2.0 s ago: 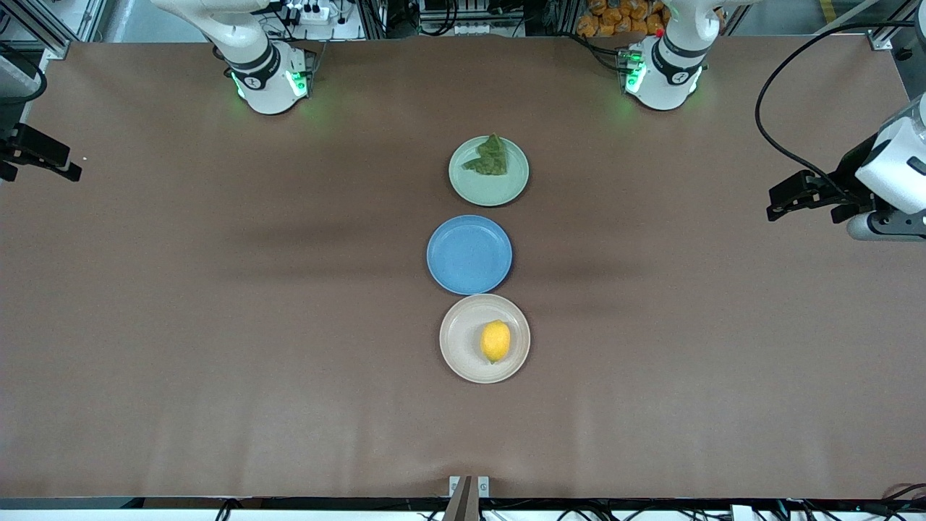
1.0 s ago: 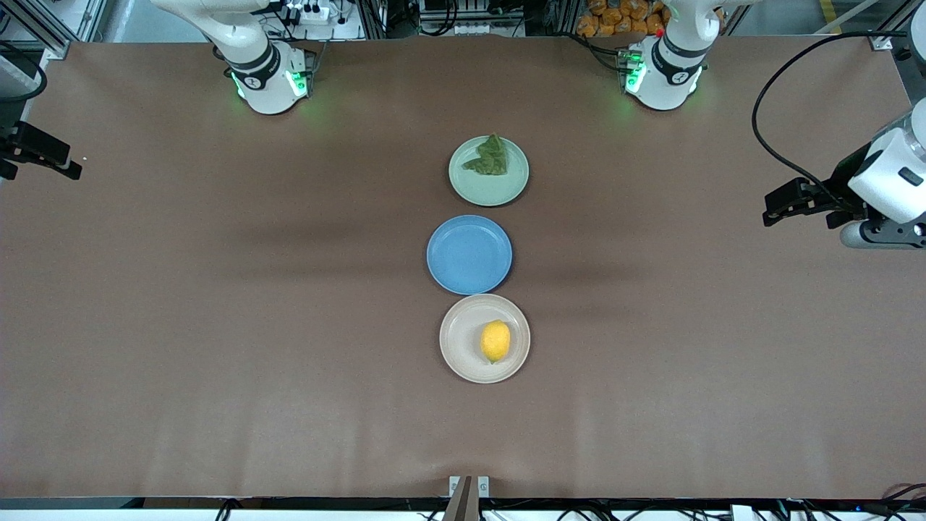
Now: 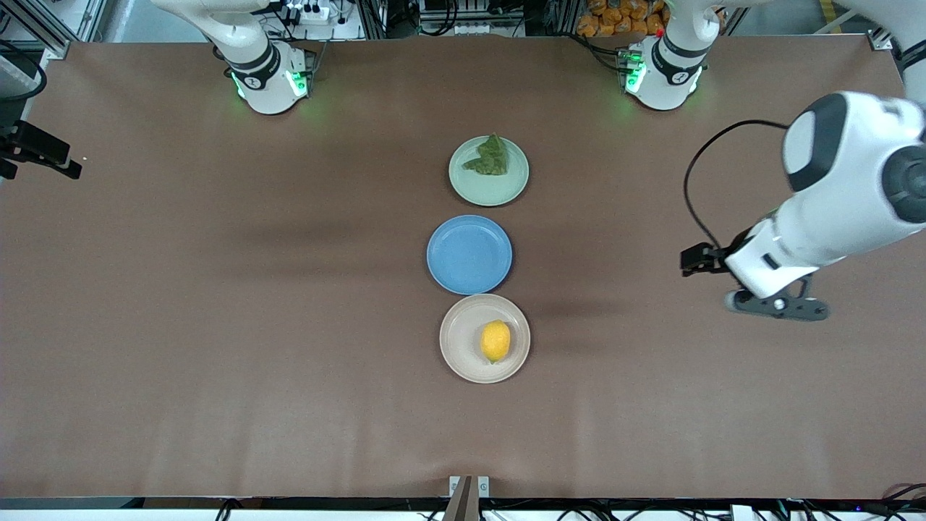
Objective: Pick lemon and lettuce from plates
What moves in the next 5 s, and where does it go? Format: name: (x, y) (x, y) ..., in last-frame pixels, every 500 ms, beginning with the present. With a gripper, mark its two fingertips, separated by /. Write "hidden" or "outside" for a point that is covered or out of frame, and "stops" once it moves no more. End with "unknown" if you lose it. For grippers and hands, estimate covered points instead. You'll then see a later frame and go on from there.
robot's left gripper: (686, 272)/(737, 279) (623, 296)/(670, 307) (557, 316)/(601, 329) (506, 333)/(548, 339) (486, 336)/(525, 342) (473, 334)/(511, 340) (474, 337)/(512, 342) (475, 340)/(512, 345) (475, 342)/(512, 347) (474, 345)/(510, 350) (477, 348)/(506, 352)
robot's right gripper: (17, 173)/(77, 173) (18, 173)/(79, 173) (48, 174)/(107, 174) (142, 171)/(199, 171) (202, 161)/(256, 163) (224, 158)/(276, 163) (239, 154)/(289, 157) (275, 149)/(324, 154) (306, 143)/(354, 150) (348, 139)/(394, 148) (395, 130)/(438, 140)

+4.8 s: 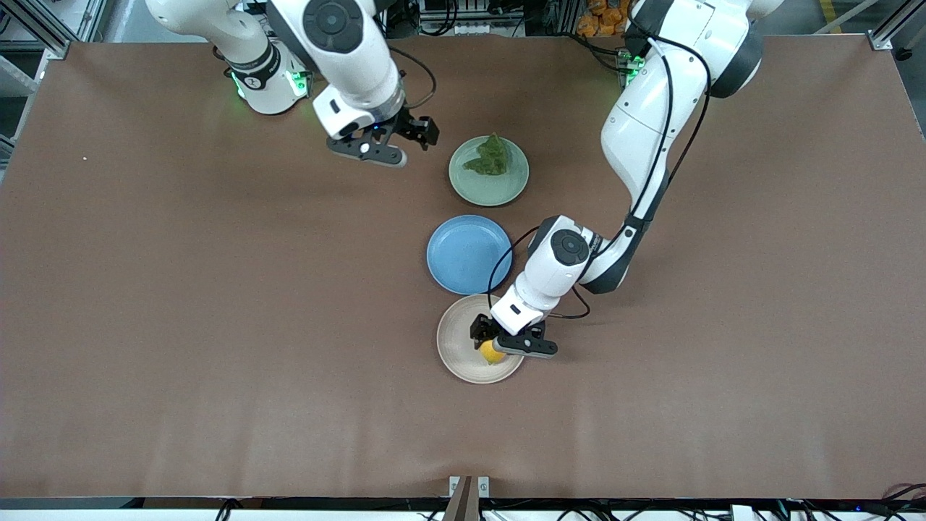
yellow lemon: (495, 343) (498, 346) (505, 347) (538, 342) (589, 338) (643, 334) (664, 333) (670, 334) stops
robot's left gripper: (476, 347)/(508, 352) (479, 350)/(504, 354) (490, 349)/(515, 351) (519, 344)/(546, 345) (570, 340)/(598, 340) (628, 336)/(656, 336) (661, 334)/(688, 333) (657, 335)/(683, 334) (656, 337)/(683, 335) (659, 343)/(697, 340) (670, 336)/(710, 333)
robot's right gripper: (381, 135)/(425, 145) (429, 124)/(469, 134) (443, 127)/(480, 139) (460, 145)/(495, 156) (467, 149)/(500, 161) (471, 147)/(502, 160) (476, 150)/(506, 163) (476, 155)/(504, 167) (488, 167)/(493, 169) (496, 174)/(497, 174) (466, 209)/(467, 209)

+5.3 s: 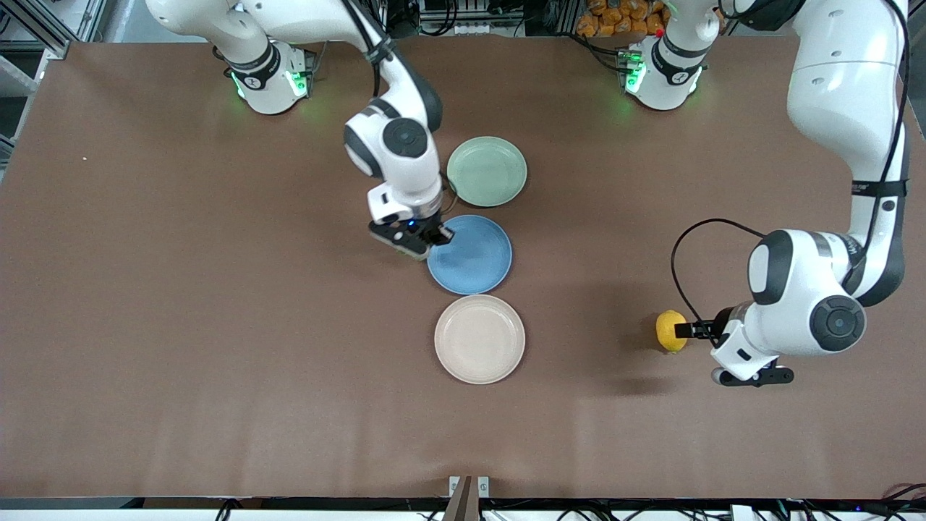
green lettuce leaf: hidden hidden (279, 291) (204, 299) (206, 308) stops
robot's left gripper: (680, 331)/(722, 328) (698, 325)/(742, 321) (711, 301)/(755, 297) (683, 274)/(725, 271) (686, 272)/(732, 268) (730, 246)/(782, 247) (758, 222)/(816, 223) (753, 206)/(816, 210) (760, 197)/(824, 200) (776, 198)/(838, 200) (776, 199)/(838, 200)
robot's right gripper: (428, 245)/(429, 245) (360, 284)/(361, 285) (280, 301)/(282, 301) (207, 305)/(213, 306) (190, 300)/(224, 306) (172, 266)/(214, 269) (154, 251)/(197, 254) (106, 237)/(157, 241) (58, 191)/(116, 192) (46, 185)/(105, 186) (47, 179)/(106, 180)

